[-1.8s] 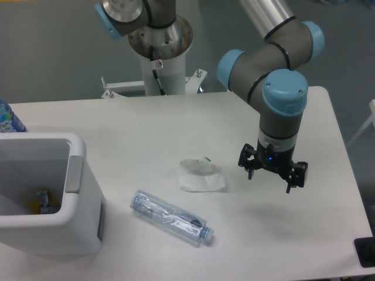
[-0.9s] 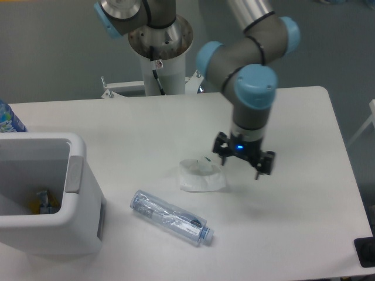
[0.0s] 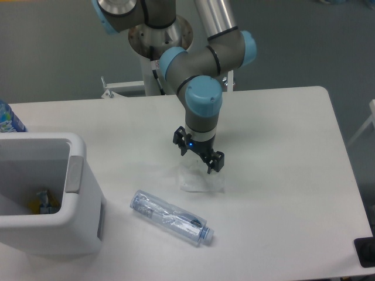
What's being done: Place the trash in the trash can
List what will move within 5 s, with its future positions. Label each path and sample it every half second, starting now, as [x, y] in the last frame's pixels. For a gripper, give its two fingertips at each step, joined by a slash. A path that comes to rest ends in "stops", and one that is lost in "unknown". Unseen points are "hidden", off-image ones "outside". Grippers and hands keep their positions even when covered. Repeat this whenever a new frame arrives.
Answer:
translucent white plastic bag: [202, 176] [206, 178] [212, 179] [226, 180] [223, 189] [199, 193] [103, 171] [40, 168] [44, 192] [48, 198] [48, 198]
gripper: [208, 171]/[184, 155] [203, 170]/[187, 158] [203, 164]/[203, 164] [212, 165]/[212, 165] [219, 179]/[219, 179] [187, 179]/[187, 179] [90, 147]/[90, 147] [13, 142]/[10, 140] [28, 154]/outside [150, 184]/[105, 165] [206, 206]/[168, 201]

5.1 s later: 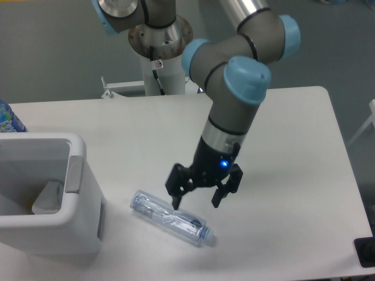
clear plastic bottle: [172, 218] [172, 218] [172, 218] [172, 218] [172, 218] [172, 216] [181, 225] [182, 237] [135, 214] [62, 195] [2, 186]
gripper: [214, 204]/[178, 206] [217, 209]/[186, 221] [215, 215]/[186, 232] [208, 218]/[182, 237] [207, 219]/[182, 238] [203, 231]/[189, 242] [211, 240]/[198, 250] [226, 268]/[208, 277] [180, 245]/[158, 248] [69, 218]/[40, 213] outside

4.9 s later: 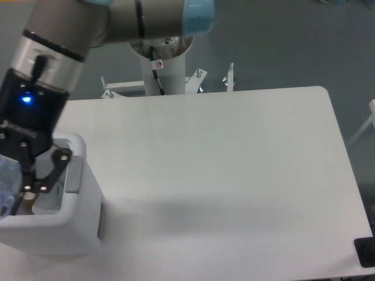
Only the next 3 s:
clear plastic bottle: [2, 184] [4, 194] [22, 194] [52, 185] [62, 182] stops
gripper: [1, 209]/outside outside [10, 235]/outside [24, 222]/outside [199, 219]/[152, 217] [277, 212]/[234, 216] [304, 189]/[268, 176]

